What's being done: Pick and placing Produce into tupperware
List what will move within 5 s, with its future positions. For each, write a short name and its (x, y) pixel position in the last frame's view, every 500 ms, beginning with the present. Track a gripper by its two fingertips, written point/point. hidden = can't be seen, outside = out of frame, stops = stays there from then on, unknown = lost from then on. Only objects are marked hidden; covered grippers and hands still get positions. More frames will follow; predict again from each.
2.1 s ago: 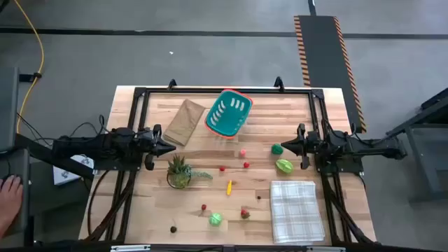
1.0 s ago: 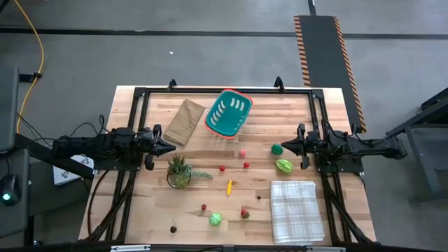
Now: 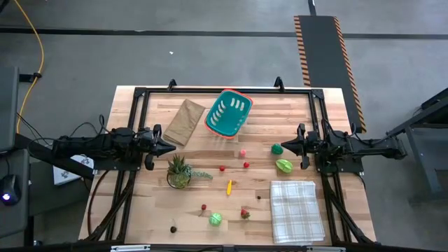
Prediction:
robot's right gripper: (281, 145)/(281, 145) (281, 145)/(281, 145) (281, 144)/(281, 144) (285, 129)/(285, 129) (301, 111)/(301, 111) (287, 126)/(287, 126) (281, 150)/(289, 142) (284, 167)/(293, 159) (283, 168)/(291, 160) (279, 165)/(289, 154) (279, 165)/(289, 154)

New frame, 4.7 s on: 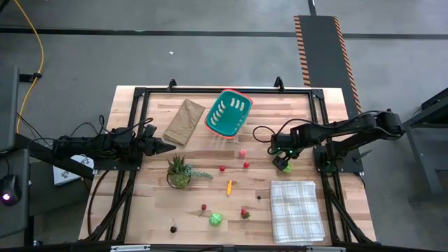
light green ridged toy vegetable: (284, 166) (284, 166) (284, 166) (284, 166) (284, 166) (284, 166) (284, 166) (279, 163) (258, 150) (242, 126) (230, 105)
robot's right gripper: (279, 164)/(289, 154) (279, 166)/(289, 155) (280, 168)/(290, 158) (280, 172)/(289, 161) (280, 170)/(288, 162) (281, 171)/(287, 163) (281, 171)/(287, 165) (275, 170)/(280, 164) (253, 160)/(257, 152) (233, 130)/(238, 123) (225, 111)/(230, 106)

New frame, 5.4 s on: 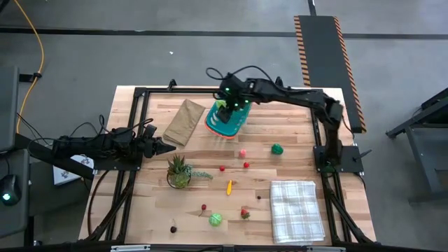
light green ridged toy vegetable: (223, 106) (223, 111) (223, 113) (223, 115) (223, 118) (224, 120) stops
robot's right gripper: (220, 113)/(225, 106) (222, 119)/(228, 112) (224, 122)/(229, 115) (225, 121)/(230, 115) (225, 123)/(230, 117) (224, 125)/(229, 119) (224, 126)/(230, 119) (223, 113)/(229, 104) (238, 113)/(244, 105) (268, 136)/(276, 130) (272, 144)/(278, 136)

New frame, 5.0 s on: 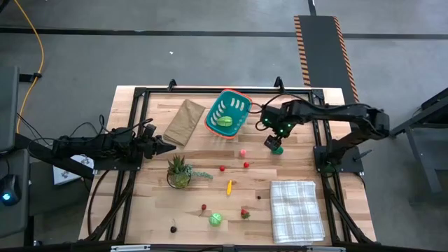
robot's right gripper: (272, 144)/(278, 136) (276, 150)/(281, 141) (273, 150)/(277, 141) (274, 151)/(278, 141) (273, 153)/(278, 141) (276, 153)/(281, 141) (273, 154)/(278, 142) (273, 155)/(279, 144) (273, 154)/(278, 145) (274, 154)/(277, 146) (268, 155)/(272, 149)

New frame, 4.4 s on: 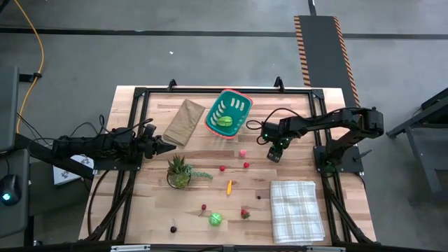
dark green toy vegetable: (276, 149) hidden hidden hidden hidden hidden hidden (236, 106) stops
robot's right gripper: (274, 154)/(277, 146) (272, 156)/(276, 149) (247, 146)/(251, 140) (223, 116)/(227, 111) (224, 106)/(228, 100) (224, 103)/(229, 97) (226, 108)/(231, 102) (229, 109)/(235, 104) (229, 109)/(234, 104) (228, 110)/(235, 104) (218, 106)/(225, 99)

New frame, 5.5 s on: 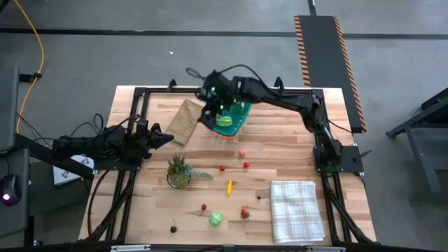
robot's left gripper: (174, 137)/(174, 137) (174, 138)/(174, 138) (175, 141)/(175, 141) (173, 140)/(173, 140) (160, 129)/(160, 129) (127, 111)/(126, 111) (137, 146)/(137, 146) (140, 164)/(140, 164) (156, 203)/(156, 203) (161, 218)/(161, 218) (160, 227)/(160, 227)
robot's right gripper: (199, 122)/(203, 113) (221, 150)/(223, 140) (227, 155)/(229, 144) (236, 144)/(239, 133) (263, 111)/(270, 101) (265, 127)/(271, 121) (262, 150)/(264, 146) (266, 160)/(268, 154) stops

